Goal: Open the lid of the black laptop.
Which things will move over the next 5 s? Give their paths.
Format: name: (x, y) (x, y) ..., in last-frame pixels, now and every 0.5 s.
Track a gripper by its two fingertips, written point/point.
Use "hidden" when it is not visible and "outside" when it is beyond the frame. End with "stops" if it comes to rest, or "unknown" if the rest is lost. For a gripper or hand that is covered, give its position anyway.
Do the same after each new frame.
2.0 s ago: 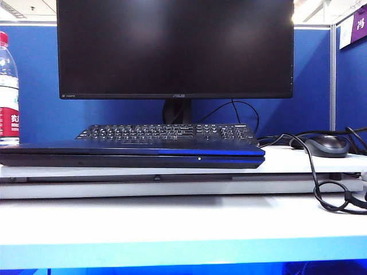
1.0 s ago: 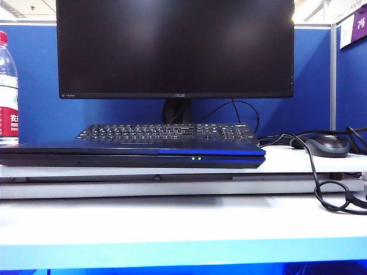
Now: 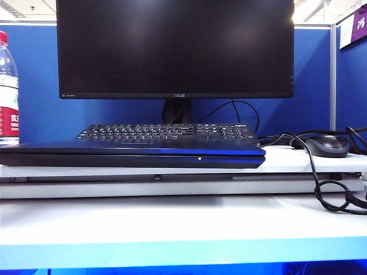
robot's left gripper: outside (60, 100)/(60, 100) (40, 155)/(40, 155) (42, 171)/(42, 171) (45, 168)/(45, 168) (45, 168)/(45, 168) (45, 167)/(45, 167) (53, 156)/(53, 156) (56, 155)/(56, 155) (57, 164)/(57, 164) (64, 160)/(64, 160)
robot's right gripper: outside (191, 82)/(191, 82) (201, 142)/(201, 142) (203, 151)/(203, 151) (204, 157)/(204, 157) (204, 161)/(204, 161) (205, 158)/(205, 158) stops

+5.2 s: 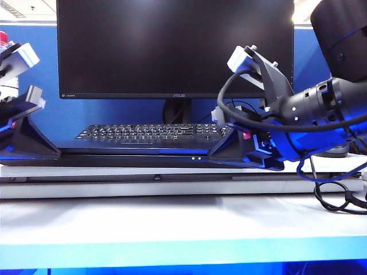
black laptop: (135, 153) (135, 153) (136, 152) (136, 149) (137, 140) (137, 130) (138, 118) (139, 106) (141, 100) (143, 98) (145, 99)
robot's left gripper: (64, 157)/(64, 157) (63, 156)/(63, 156) (63, 153)/(63, 153) (73, 141)/(73, 141) (70, 125)/(70, 125) (76, 113)/(76, 113) (81, 91)/(81, 91) (81, 68)/(81, 68) (88, 47)/(88, 47) (102, 31)/(102, 31) (109, 27)/(109, 27)
robot's right gripper: (208, 159)/(208, 159) (209, 159)/(209, 159) (206, 153)/(206, 153) (204, 143)/(204, 143) (198, 123)/(198, 123) (196, 111)/(196, 111) (192, 86)/(192, 86) (193, 66)/(193, 66) (190, 43)/(190, 43) (203, 28)/(203, 28) (200, 27)/(200, 27)

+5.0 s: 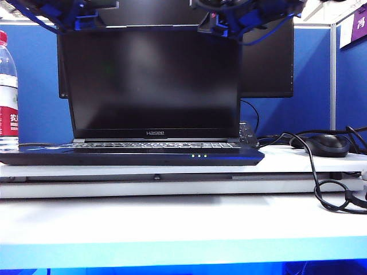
black laptop: (145, 99) (147, 103) (148, 106) stops
robot's left gripper: (109, 27)/(109, 27) (99, 36)/(99, 36) (108, 41)/(108, 41) (112, 43)/(112, 43) (103, 35)/(103, 35) outside outside outside outside outside outside
robot's right gripper: (199, 27)/(199, 27) (198, 33)/(198, 33) (204, 41)/(204, 41) (217, 43)/(217, 43) (222, 23)/(222, 23) outside outside stops

